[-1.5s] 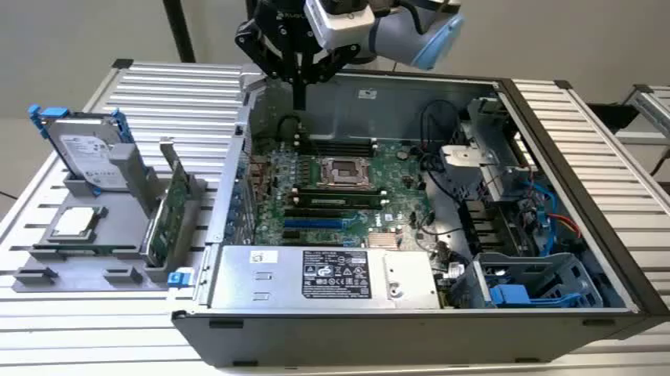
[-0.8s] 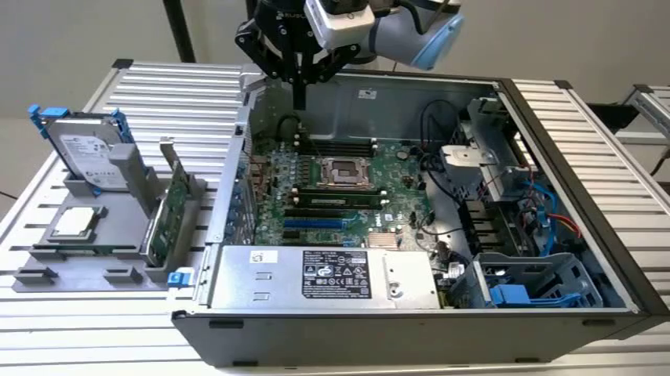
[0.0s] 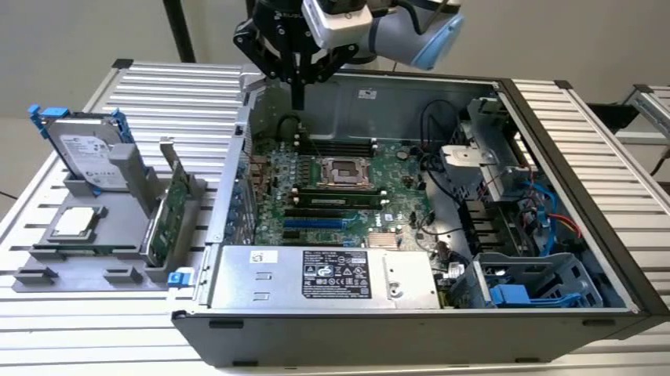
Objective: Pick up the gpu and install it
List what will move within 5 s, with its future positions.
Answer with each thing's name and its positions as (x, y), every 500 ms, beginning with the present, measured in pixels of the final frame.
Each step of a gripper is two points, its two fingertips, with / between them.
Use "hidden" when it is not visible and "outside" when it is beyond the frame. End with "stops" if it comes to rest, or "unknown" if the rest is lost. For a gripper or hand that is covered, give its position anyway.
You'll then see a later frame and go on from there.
gripper: (302, 104)/(302, 104) (297, 105)/(297, 105) (296, 105)/(296, 105) (294, 105)/(294, 105) (292, 106)/(292, 106) (289, 106)/(289, 106) (286, 107)/(286, 107) (282, 108)/(282, 108) (279, 109)/(279, 109) (276, 111)/(276, 111) (273, 112)/(273, 112)

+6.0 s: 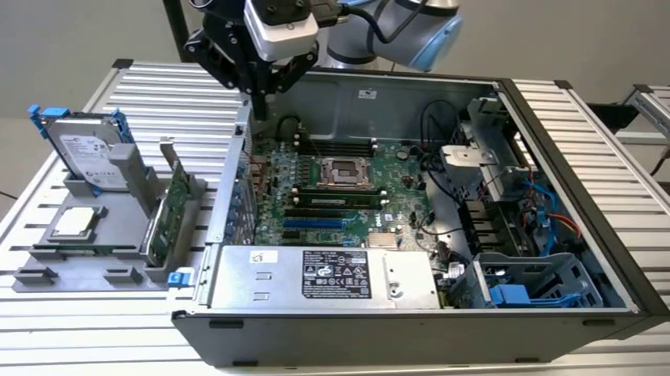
gripper: (266, 114)/(266, 114) (262, 116)/(262, 116) (258, 117)/(258, 117) (254, 118)/(254, 118) (250, 120)/(250, 120) (245, 121)/(245, 121) (241, 122)/(241, 122) (237, 124)/(237, 124) (232, 125)/(232, 125) (228, 127)/(228, 127) (224, 128)/(224, 128)

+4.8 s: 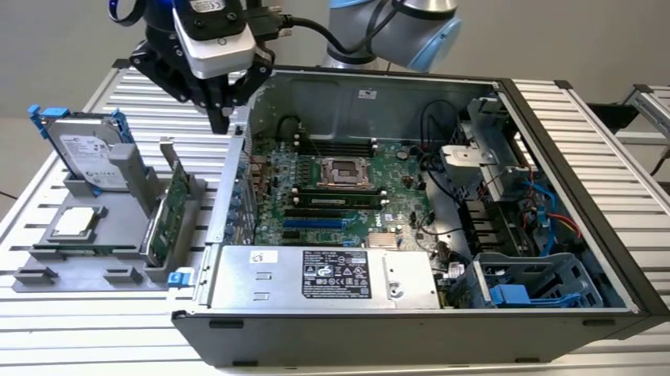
gripper: (225, 128)/(225, 128) (221, 129)/(221, 129) (216, 131)/(216, 131) (212, 132)/(212, 132) (207, 134)/(207, 134) (201, 136)/(201, 136) (191, 139)/(191, 139) (180, 142)/(180, 142) (168, 142)/(168, 142) (155, 142)/(155, 142) (141, 142)/(141, 142)

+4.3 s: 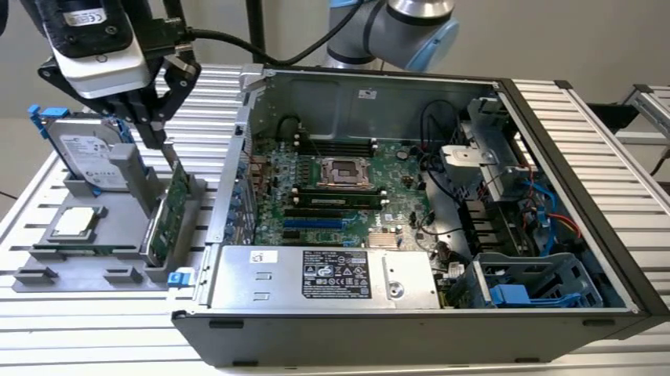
gripper: (161, 142)/(161, 142) (147, 142)/(147, 142) (131, 141)/(131, 141) (114, 141)/(114, 141) (102, 138)/(102, 138) (101, 132)/(101, 132) (104, 127)/(104, 127) (114, 127)/(114, 127) (124, 127)/(124, 127) stops

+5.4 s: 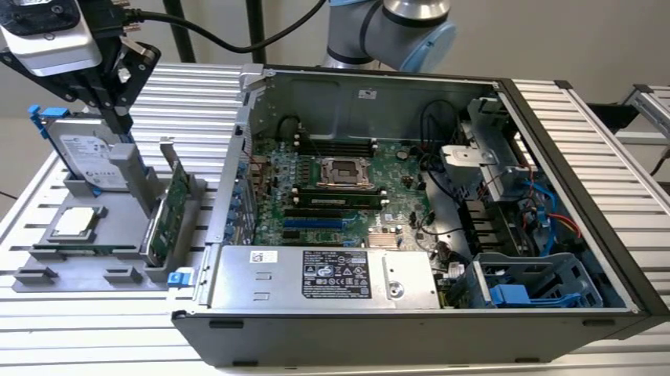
gripper: (126, 127)/(126, 127) (163, 120)/(79, 116) (163, 120)/(79, 116) (163, 120)/(79, 116) (163, 120)/(80, 116) (163, 121)/(80, 117) (163, 121)/(81, 117) stops

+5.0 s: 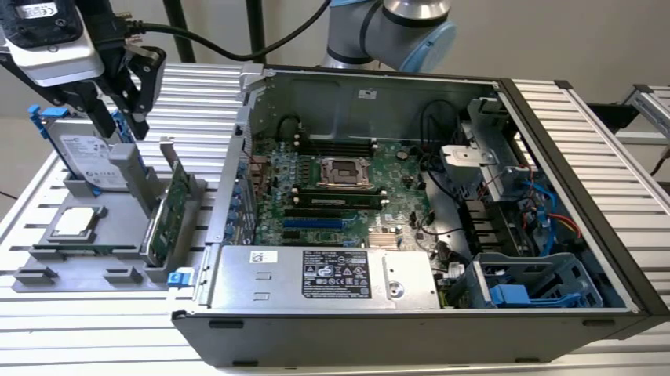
gripper: (165, 126)/(83, 121) (166, 127)/(84, 123) (166, 129)/(85, 125) (167, 130)/(86, 125) (168, 133)/(88, 129) (168, 134)/(88, 130) (169, 135)/(89, 131) (169, 135)/(89, 131) (169, 137)/(90, 133) (170, 140)/(92, 136) (171, 142)/(93, 138)

